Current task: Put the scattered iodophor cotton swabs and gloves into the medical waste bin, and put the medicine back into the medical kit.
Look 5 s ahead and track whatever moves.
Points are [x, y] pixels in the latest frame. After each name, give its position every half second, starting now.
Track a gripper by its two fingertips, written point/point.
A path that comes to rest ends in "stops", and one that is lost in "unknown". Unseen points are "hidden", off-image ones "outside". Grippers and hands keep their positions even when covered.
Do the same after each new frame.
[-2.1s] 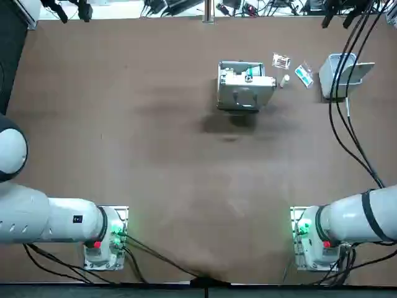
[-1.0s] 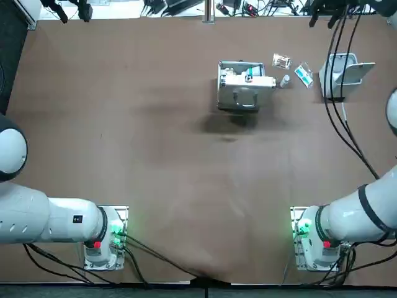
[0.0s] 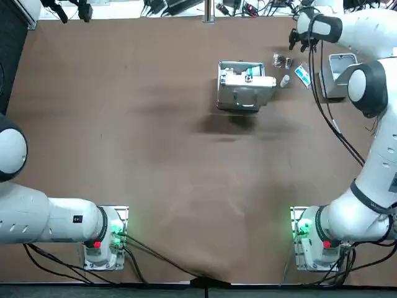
clear packet of cotton swabs: [281, 61] [281, 61] [281, 61] [281, 61] [281, 61] [281, 61] [281, 61] [282, 60] [282, 60] [283, 58] [296, 43]
right gripper: [290, 50]/[302, 52] [287, 57]/[297, 59] [287, 60]/[293, 63] [288, 61]/[292, 63] [288, 62]/[291, 64] [288, 63]/[290, 64] [288, 63]/[290, 65] [288, 63]/[290, 65] [288, 63]/[290, 65] [290, 53]/[292, 54] [305, 35]/[306, 36]

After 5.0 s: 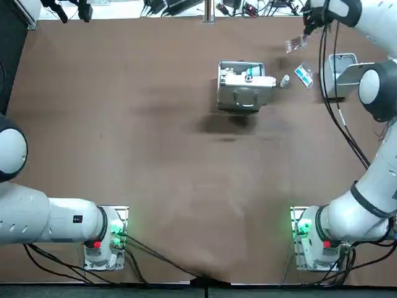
clear packet of cotton swabs: [296, 43] [325, 45] [345, 60] hidden hidden hidden hidden hidden hidden hidden hidden
right gripper: [305, 35]/[306, 36] [335, 35]/[337, 35] [356, 53]/[359, 54] [361, 60]/[366, 60] [352, 58]/[366, 57] [331, 52]/[346, 52] [309, 59]/[323, 59] [305, 69]/[317, 70] [305, 73]/[315, 74] [306, 76]/[314, 78] [307, 77]/[312, 79]

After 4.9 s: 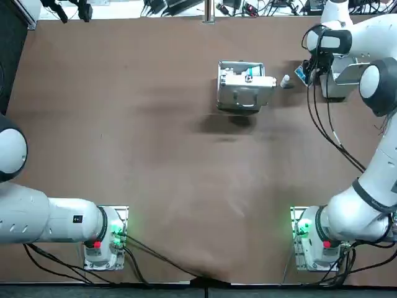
blue and white glove packet: [305, 75] [305, 75] [305, 75] [305, 75] [305, 75] [305, 74] [304, 72] [304, 65] [313, 55] [331, 52] [344, 56]
right gripper: [306, 77]/[313, 79] [308, 77]/[311, 79] [308, 77]/[311, 79] [308, 77]/[311, 78] [308, 77]/[311, 78] [309, 76]/[311, 77] [309, 74]/[312, 76] [311, 67]/[314, 68] [321, 56]/[324, 56] [342, 51]/[344, 52] [355, 54]/[358, 55]

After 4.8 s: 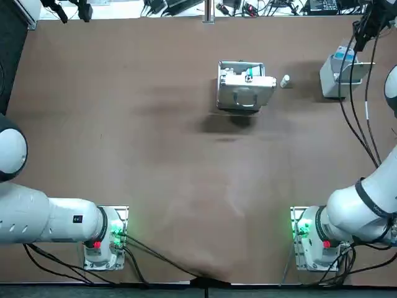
blue and white glove packet: [344, 52] [342, 63] hidden hidden hidden hidden hidden hidden hidden hidden hidden
small white medicine bottle: [285, 81] [285, 81] [285, 81] [285, 81] [285, 81] [285, 81] [285, 81] [285, 81] [285, 81] [284, 71] [283, 56]
right gripper: [355, 51]/[358, 52] [355, 60]/[359, 61] [346, 61]/[362, 60] [321, 57]/[337, 56] [297, 52]/[311, 53] [287, 65]/[300, 66] [282, 74]/[295, 76] [281, 78]/[292, 79] [282, 79]/[290, 80] [282, 69]/[289, 71] [281, 54]/[288, 55]

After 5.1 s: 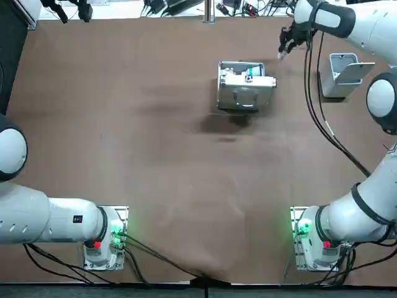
small white medicine bottle: [283, 53] [261, 47] [245, 57] [239, 67] stops
right gripper: [280, 52]/[288, 53] [259, 44]/[267, 47] [243, 53]/[251, 56] [236, 62]/[244, 65] [233, 64]/[241, 67] [235, 67]/[243, 70] [235, 69]/[244, 72] [232, 65]/[246, 70] [240, 53]/[256, 59] [263, 37]/[281, 41] [294, 27]/[314, 28]

